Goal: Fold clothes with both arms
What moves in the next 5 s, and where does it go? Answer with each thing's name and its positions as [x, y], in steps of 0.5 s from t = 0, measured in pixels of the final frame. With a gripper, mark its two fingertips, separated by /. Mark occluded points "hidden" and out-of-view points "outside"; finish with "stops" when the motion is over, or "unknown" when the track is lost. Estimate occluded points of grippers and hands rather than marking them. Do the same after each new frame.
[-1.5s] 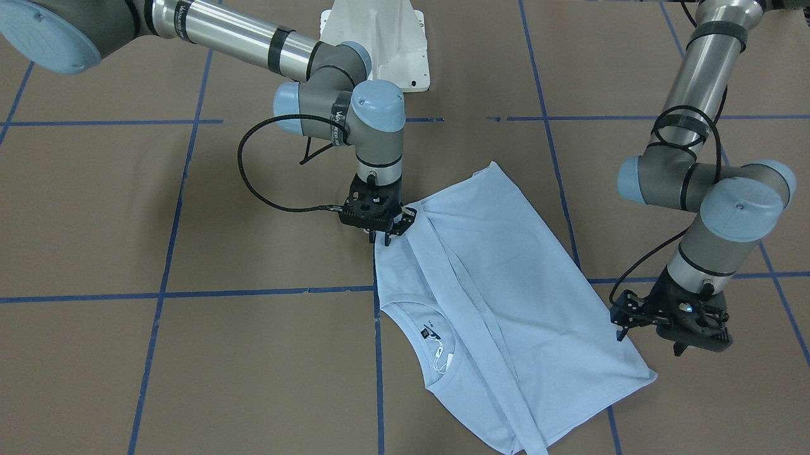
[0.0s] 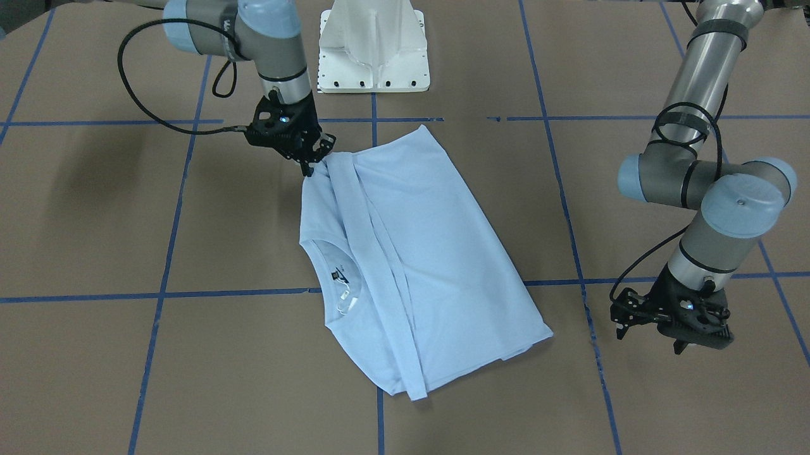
light blue T-shirt: [414, 265] [394, 242] [376, 220] stops
robot's right gripper: [310, 176]/[310, 176] [299, 125]/[299, 125] [313, 116]/[297, 116] [342, 107]/[303, 113] [343, 109]/[309, 119] [343, 106]/[316, 116] [343, 104]/[320, 114] [336, 110]/[331, 112] [334, 111]/[334, 111] [345, 109]/[336, 113] [348, 110]/[332, 117]

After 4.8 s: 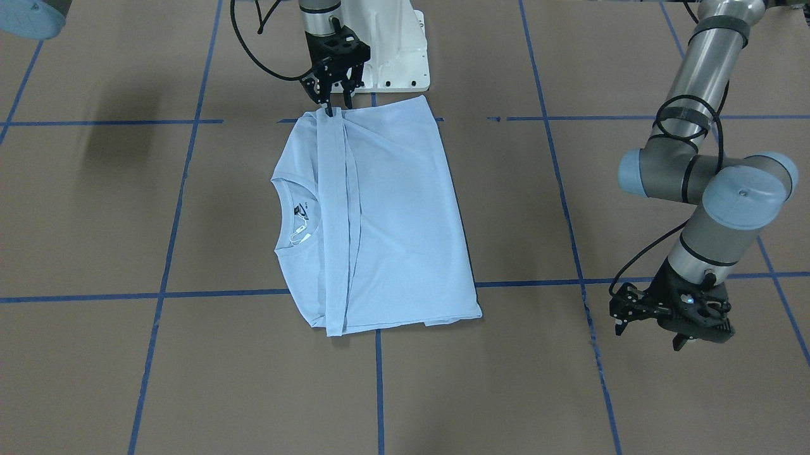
light blue T-shirt: [376, 220] [376, 220] [376, 220] [376, 220] [370, 216] [365, 212] stops
robot's left gripper: [671, 346]/[618, 332] [671, 346]/[618, 332] [670, 346]/[617, 331] [668, 341]/[616, 327] [668, 340]/[617, 326] [668, 340]/[616, 326] [666, 338]/[614, 324] [621, 273]/[576, 262] [542, 179]/[504, 168] [473, 127]/[441, 121] [443, 109]/[418, 107]
robot's right gripper: [349, 109]/[331, 116] [344, 112]/[338, 115] [340, 114]/[340, 114] [309, 116]/[309, 116] [281, 107]/[281, 107] [286, 103]/[277, 104] [318, 108]/[277, 115] [332, 108]/[292, 117] [322, 109]/[287, 119] [313, 122]/[278, 130] [311, 125]/[276, 132]

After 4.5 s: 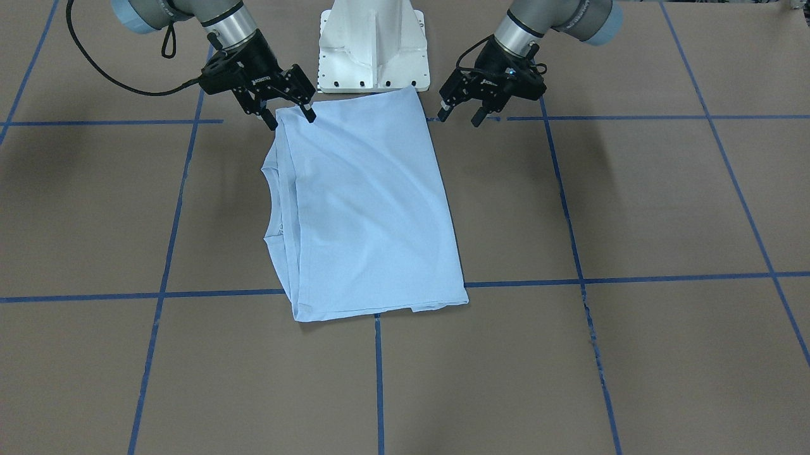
robot's left gripper: [472, 126]/[440, 121] [442, 108]/[417, 106] [432, 104]/[407, 102] [422, 101]/[399, 99] [420, 100]/[398, 99] [416, 100]/[394, 99] [414, 101]/[394, 100] [403, 100]/[401, 100] stops
robot's right gripper: [313, 122]/[278, 130] [311, 125]/[276, 132] [311, 126]/[276, 132] [311, 127]/[276, 133] [311, 127]/[276, 133] [311, 127]/[276, 133] [310, 127]/[276, 133] [306, 133]/[273, 137] [287, 141]/[257, 134] [292, 134]/[262, 127] [296, 132]/[267, 126]

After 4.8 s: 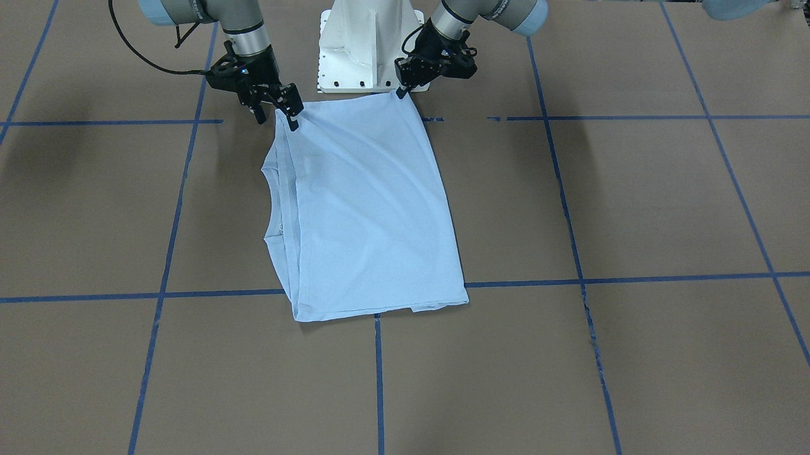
light blue T-shirt: [362, 210] [362, 210] [362, 210] [362, 210] [362, 209] [365, 207] [368, 183] [373, 166] [377, 185] [382, 204] [382, 212]
robot's left gripper: [399, 98]/[398, 98] [398, 97]/[398, 97] [398, 97]/[397, 97] [398, 96]/[397, 96] [397, 96]/[397, 96] [396, 91]/[396, 91] [402, 46]/[401, 46] [416, 35]/[415, 35] [431, 100]/[431, 100] [443, 141]/[443, 141] [449, 165]/[448, 165]
robot's right gripper: [295, 131]/[265, 125] [301, 133]/[272, 127] [302, 138]/[273, 132] [297, 143]/[276, 139] [299, 142]/[290, 140] [297, 140]/[296, 139] [297, 119]/[295, 119] [302, 110]/[300, 109] [317, 157]/[315, 156] [329, 207]/[327, 206] [328, 229]/[326, 229]

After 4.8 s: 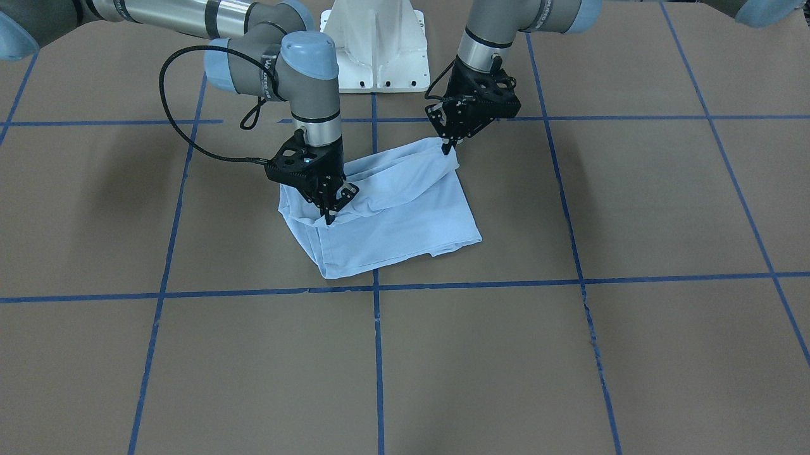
light blue T-shirt: [383, 211] [381, 214] [379, 218] [377, 220] [377, 220] [377, 220] [374, 222] stops
robot's left gripper: [447, 155]/[446, 155] [453, 173]/[452, 173] [452, 176]/[450, 176] [470, 174]/[437, 174] [477, 172]/[435, 172] [477, 171]/[435, 171] [476, 171]/[434, 170] [476, 170]/[434, 170] [474, 174]/[433, 175] [455, 192]/[422, 198] [444, 201]/[427, 204]
robot's right gripper: [330, 223]/[327, 223] [326, 234]/[324, 233] [332, 238]/[320, 235] [356, 232]/[315, 222] [365, 213]/[325, 205] [355, 216]/[336, 212] [341, 234]/[340, 234] [341, 271]/[341, 271] [376, 271]/[348, 268] [385, 268]/[335, 262] [384, 268]/[334, 262]

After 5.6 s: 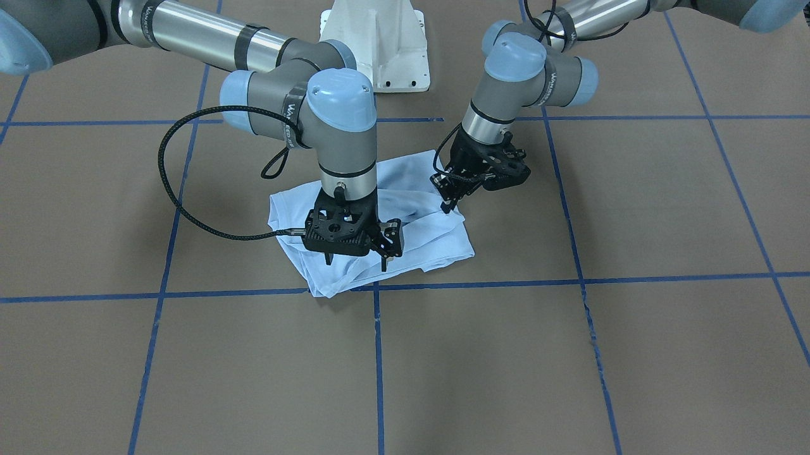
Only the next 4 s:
light blue T-shirt: [371, 225] [380, 229] stops
robot's left gripper: [446, 212]/[445, 212] [472, 240]/[471, 240] [480, 245]/[474, 247] [502, 234]/[464, 240] stops
robot's right gripper: [383, 268]/[333, 262] [379, 267]/[329, 261] [385, 242]/[335, 237] [384, 215]/[340, 208] [374, 212]/[339, 204] [369, 215]/[343, 209] [360, 213]/[356, 212] [355, 211]/[354, 211] [358, 207]/[331, 201]

